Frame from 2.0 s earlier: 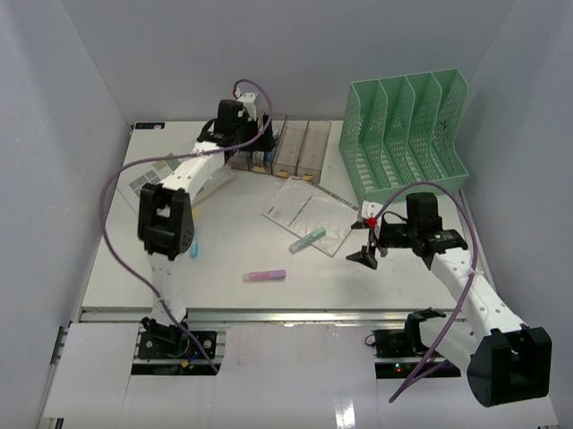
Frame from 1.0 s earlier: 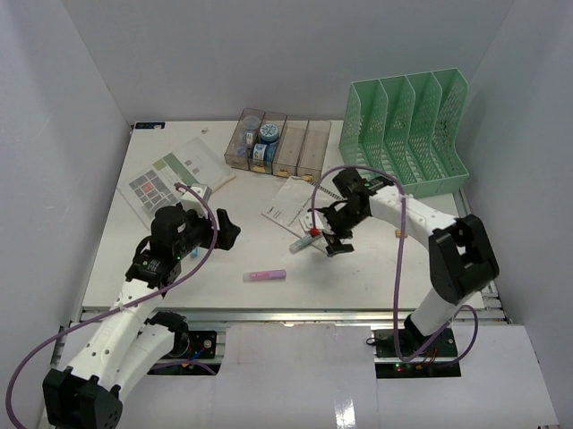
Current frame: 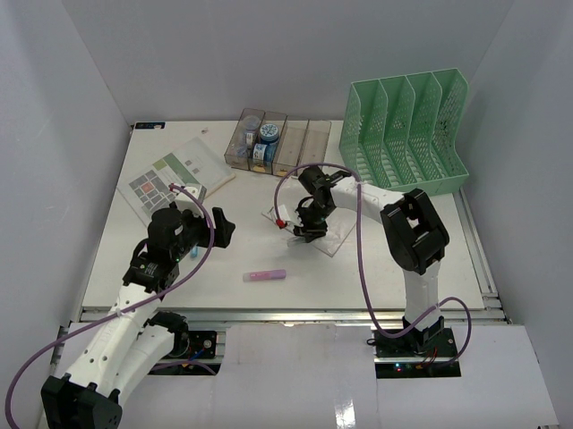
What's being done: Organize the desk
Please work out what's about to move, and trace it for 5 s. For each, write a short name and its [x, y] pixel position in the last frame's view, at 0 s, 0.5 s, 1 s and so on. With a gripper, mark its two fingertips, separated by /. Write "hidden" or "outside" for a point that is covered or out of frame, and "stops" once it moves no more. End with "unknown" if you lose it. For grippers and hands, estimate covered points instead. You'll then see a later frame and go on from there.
green highlighter: [306, 238] [300, 193] [293, 156] [296, 122] [291, 152] [291, 152] [291, 152] [291, 152] [291, 152] [291, 152] hidden
pink highlighter: [264, 275] [264, 275] [264, 275] [264, 275] [264, 275] [264, 275] [264, 275] [264, 275] [267, 268] [279, 229] [291, 167]
robot's left gripper: [206, 219]/[234, 224] [211, 221]/[237, 226] [209, 221]/[235, 225] [209, 224]/[236, 227] [215, 225]/[240, 230] [247, 242]/[267, 254] [265, 260]/[278, 280] [259, 265]/[268, 281] [263, 264]/[267, 271] [280, 222]/[286, 226] [295, 155]/[301, 156]
robot's right gripper: [307, 241]/[304, 235] [294, 206]/[295, 199] [289, 156]/[294, 153] [292, 120]/[298, 121] [283, 138]/[304, 138] [312, 200]/[319, 174] [342, 252]/[345, 224] [347, 252]/[351, 225] [349, 251]/[353, 223] [351, 248]/[357, 222] [352, 247]/[358, 221]

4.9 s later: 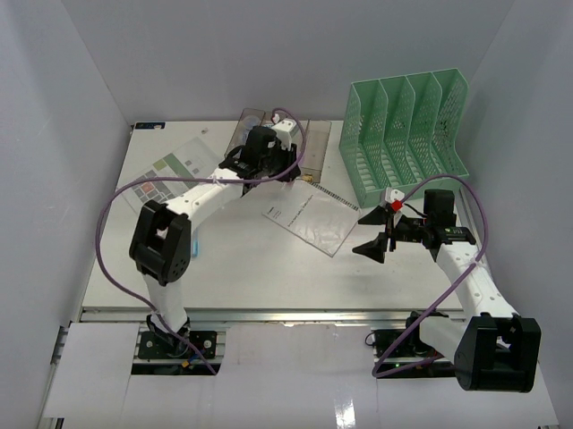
pink highlighter: [290, 175] [292, 145] [296, 152] stops
blue highlighter: [194, 240] hidden hidden [194, 240] [194, 240] [194, 240] [210, 224] [232, 203] [252, 184] [265, 174] [279, 164]
robot's left gripper: [293, 170]/[299, 172] [289, 137]/[296, 137] [282, 138]/[299, 140] [246, 163]/[270, 165] [197, 238]/[216, 232] [184, 241]/[202, 235] [192, 242]/[200, 240] [210, 241]/[216, 240] [252, 185]/[257, 184] [285, 140]/[290, 139] [282, 144]/[297, 141]
robot's right gripper: [352, 248]/[357, 221] [352, 247]/[358, 221] [353, 246]/[360, 221] [364, 238]/[375, 215] stops

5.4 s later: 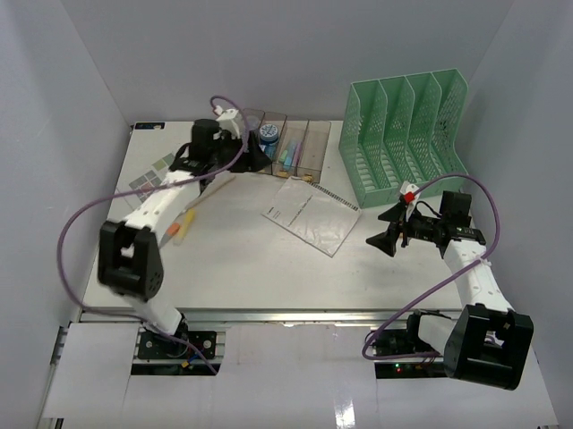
yellow highlighter: [185, 226] [185, 226] [185, 226] [185, 226] [187, 226] [203, 220] [235, 195] [286, 142] [288, 147] [290, 156] [290, 156]
robot's left gripper: [251, 160]/[270, 160] [189, 213]/[208, 211] [183, 217]/[201, 216] [184, 218]/[199, 217] [185, 222]/[199, 221] [197, 221]/[203, 221] [236, 194]/[240, 192] [287, 134]/[291, 132] [284, 139]/[296, 136] [275, 140]/[294, 139] [174, 196]/[203, 190]

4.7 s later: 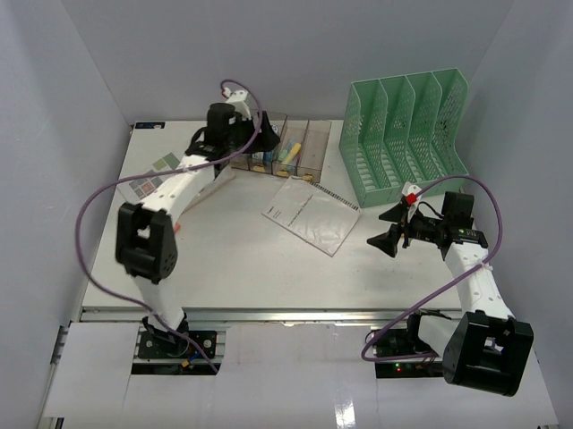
orange highlighter: [164, 239] hidden hidden [164, 239] [166, 240] [171, 245] [173, 244] [173, 244] [174, 244] [238, 190] [291, 144]
robot's left gripper: [254, 140]/[277, 140] [172, 219]/[201, 216] [160, 232]/[188, 235] [163, 230]/[188, 232] [166, 229]/[184, 228] [170, 228]/[178, 227] [170, 228]/[189, 223] [163, 237]/[183, 233] [169, 239]/[177, 238] [219, 202]/[225, 200] [291, 136]/[296, 135]

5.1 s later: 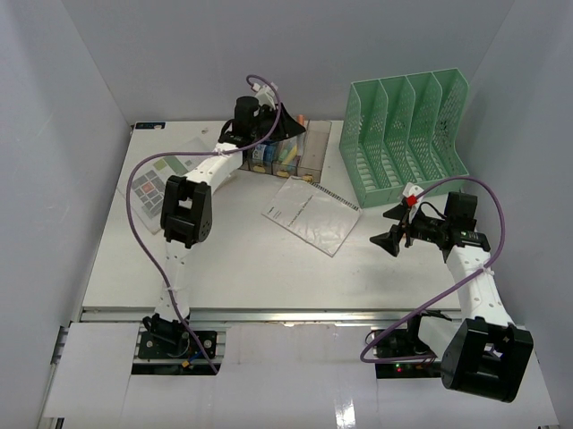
orange highlighter: [300, 136] [292, 136] hidden [283, 149] stops
small whitish eraser: hidden hidden hidden hidden [406, 225] [406, 225] [405, 223] [385, 215] [336, 188] [327, 176] [317, 163]
robot's left gripper: [298, 129]/[303, 128] [291, 130]/[297, 130] [278, 144]/[299, 146] [231, 174]/[256, 184] [219, 207]/[244, 218] [216, 208]/[242, 219] [239, 216]/[258, 230] [264, 235]/[276, 241] [257, 241]/[270, 246] [257, 244]/[271, 248] [280, 259]/[294, 266]
robot's right gripper: [370, 237]/[382, 214] [369, 237]/[382, 214] [374, 237]/[388, 216] [398, 223]/[421, 206] [410, 234]/[428, 219] [408, 236]/[419, 224] [409, 229]/[412, 225] [386, 221]/[388, 217] [318, 159]/[321, 155] [309, 155]/[321, 149] [314, 177]/[326, 162]

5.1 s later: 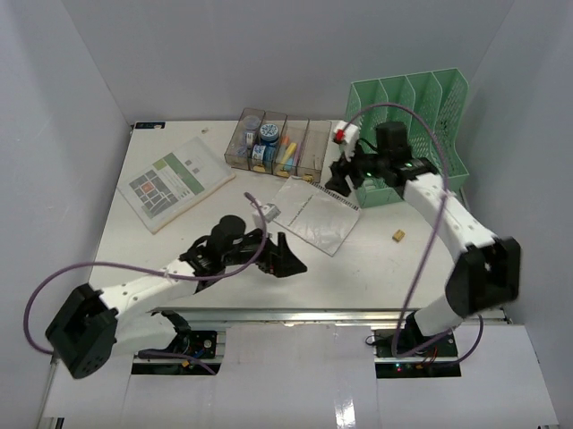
small tan eraser: [398, 236] hidden [398, 236] [398, 236] [398, 236] [398, 236] [398, 236] hidden hidden [387, 240] [358, 248]
robot's left gripper: [291, 260]/[306, 268] [335, 256]/[356, 267] [323, 272]/[346, 285] [312, 269]/[335, 280] [309, 269]/[332, 279] [303, 269]/[326, 280] [296, 273]/[318, 283] [294, 275]/[316, 284] [298, 276]/[319, 284] [316, 276]/[332, 280] [338, 258]/[354, 258]
robot's right gripper: [326, 185]/[337, 168] [394, 242]/[409, 231] [390, 232]/[407, 233] [394, 223]/[415, 224] [391, 225]/[411, 220] [407, 240]/[404, 215] [407, 241]/[400, 220] [402, 246]/[395, 229] [403, 244]/[398, 233] [393, 238]/[391, 232] [361, 252]/[361, 245]

